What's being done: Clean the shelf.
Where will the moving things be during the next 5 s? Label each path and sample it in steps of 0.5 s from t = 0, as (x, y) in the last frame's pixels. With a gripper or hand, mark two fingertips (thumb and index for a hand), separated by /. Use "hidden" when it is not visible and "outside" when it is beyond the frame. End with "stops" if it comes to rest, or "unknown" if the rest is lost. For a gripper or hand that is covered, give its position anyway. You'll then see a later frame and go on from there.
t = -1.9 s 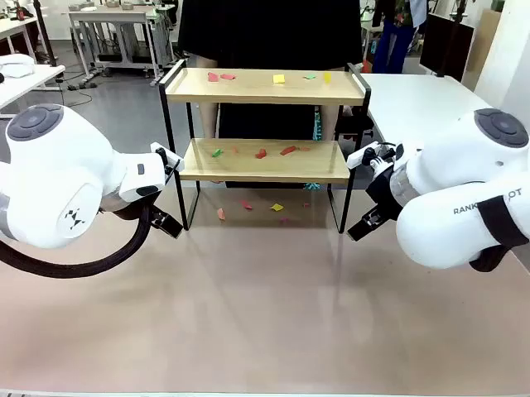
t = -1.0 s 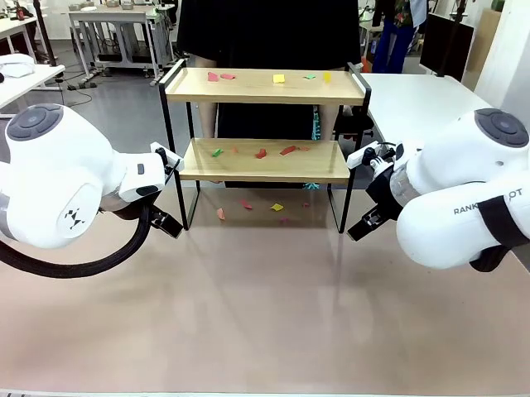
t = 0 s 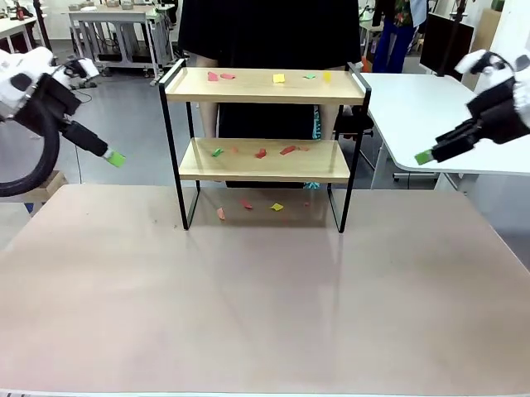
turquoise microfiber duster: (313, 147) (315, 147) (315, 147) (315, 147) (314, 147) (314, 147) (314, 147) (314, 147) (314, 147) (331, 134) (376, 111)
hand on the right: outside outside outside outside outside outside outside outside outside (341, 131)/(350, 144) (381, 102)/(391, 113)
robot's left gripper: (124, 165)/(112, 157) (105, 172)/(108, 161) (104, 171)/(109, 161) (110, 168)/(114, 158) (121, 163)/(128, 147) (115, 162)/(122, 143) (101, 155)/(111, 137) (87, 144)/(101, 127) stops
robot's right gripper: (433, 146)/(412, 160) (454, 154)/(448, 176) (450, 158)/(445, 178) (451, 155)/(447, 173) (451, 144)/(450, 158) (451, 144)/(451, 157) (449, 142)/(453, 156) (454, 136)/(460, 149) stops

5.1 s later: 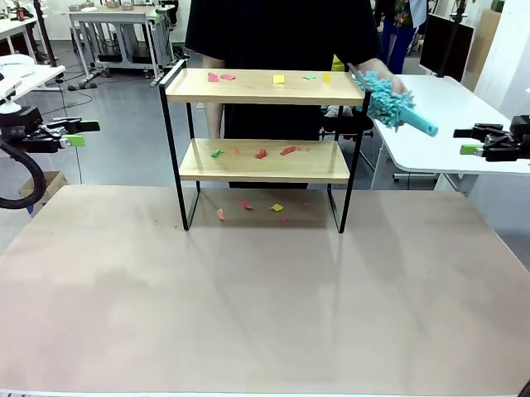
hand on the right: (394, 93)/(404, 103) (401, 102)/(413, 112) (397, 103)/(410, 113) (394, 101)/(406, 111) (394, 98)/(405, 108) (393, 98)/(404, 108) (392, 99)/(403, 109) stops
robot's right gripper: (454, 136)/(461, 149) (454, 136)/(461, 149) (454, 136)/(461, 149) (474, 115)/(478, 128) (502, 63)/(497, 78) (461, 71)/(441, 86) (454, 92)/(430, 106) (453, 89)/(429, 103) (442, 110)/(412, 123) (429, 138)/(398, 146) (423, 141)/(392, 147)

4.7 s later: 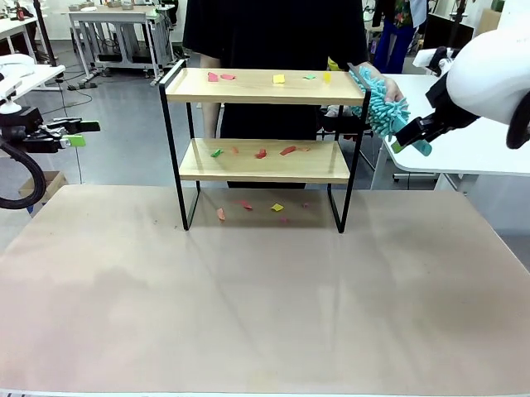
turquoise microfiber duster: (388, 112) (389, 112) (389, 112) (388, 113) (382, 118) (380, 121) (379, 122) (379, 122) (417, 139) (464, 160) (472, 221)
hand on the right: (388, 101)/(401, 111) (389, 101)/(401, 111) (389, 101)/(401, 111) (388, 102)/(399, 110) (387, 97)/(393, 101) (399, 79)/(389, 84) outside outside outside outside outside
robot's right gripper: (424, 143)/(393, 150) (425, 139)/(393, 145) (422, 146)/(397, 150) (416, 145)/(407, 146) (415, 146)/(410, 147) (415, 148)/(410, 148) (415, 148)/(410, 149) (415, 148)/(410, 149) (445, 150)/(440, 151) outside/(527, 168) outside

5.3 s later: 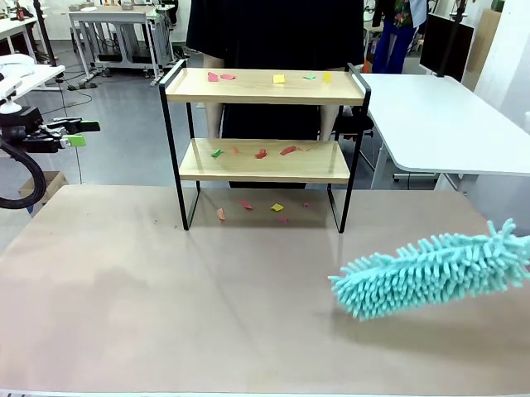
turquoise microfiber duster: (474, 261) (464, 281) (465, 281) (465, 281) (465, 281) (461, 280) (438, 275) (358, 261) (305, 245) (293, 236) (277, 239)
robot's right gripper: outside outside outside outside outside outside outside (434, 276)/(434, 279) (357, 258)/(355, 259) (357, 256)/(354, 257) (335, 259)/(332, 260)

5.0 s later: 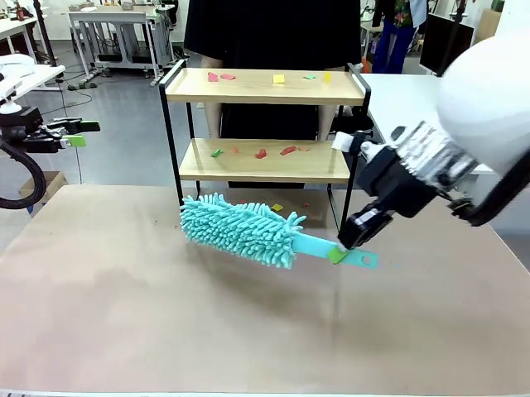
turquoise microfiber duster: (277, 239) (248, 226) (231, 222) (232, 220) (232, 218) (233, 218) hidden hidden hidden hidden hidden
robot's right gripper: (335, 259)/(332, 260) (294, 252)/(289, 253) (265, 253)/(260, 254) (259, 250)/(253, 251) (261, 257)/(255, 257) (250, 250)/(244, 251) (229, 241)/(223, 242) (205, 242)/(199, 242) (197, 235)/(191, 236) (206, 242)/(200, 243) (202, 244)/(197, 244)

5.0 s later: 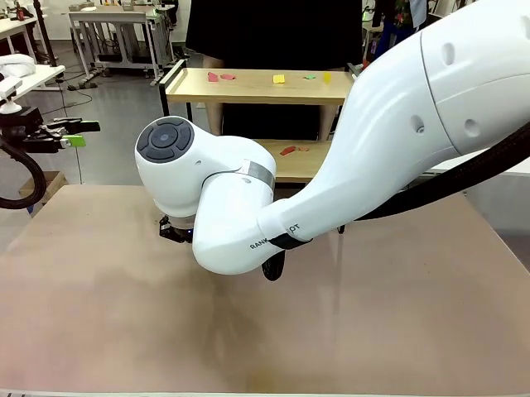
turquoise microfiber duster: hidden hidden hidden (261, 207) (294, 204) (317, 205) (327, 204) (329, 201) (327, 201) (321, 203) (306, 207)
robot's right gripper: (202, 244)/(197, 244) (207, 243)/(201, 243) (224, 245)/(219, 245) (260, 238)/(254, 237) (297, 235)/(292, 235) (330, 239)/(325, 239) (342, 238)/(336, 238) (337, 235)/(332, 234) (346, 227)/(340, 227) (345, 226)/(340, 227) (349, 226)/(344, 227)

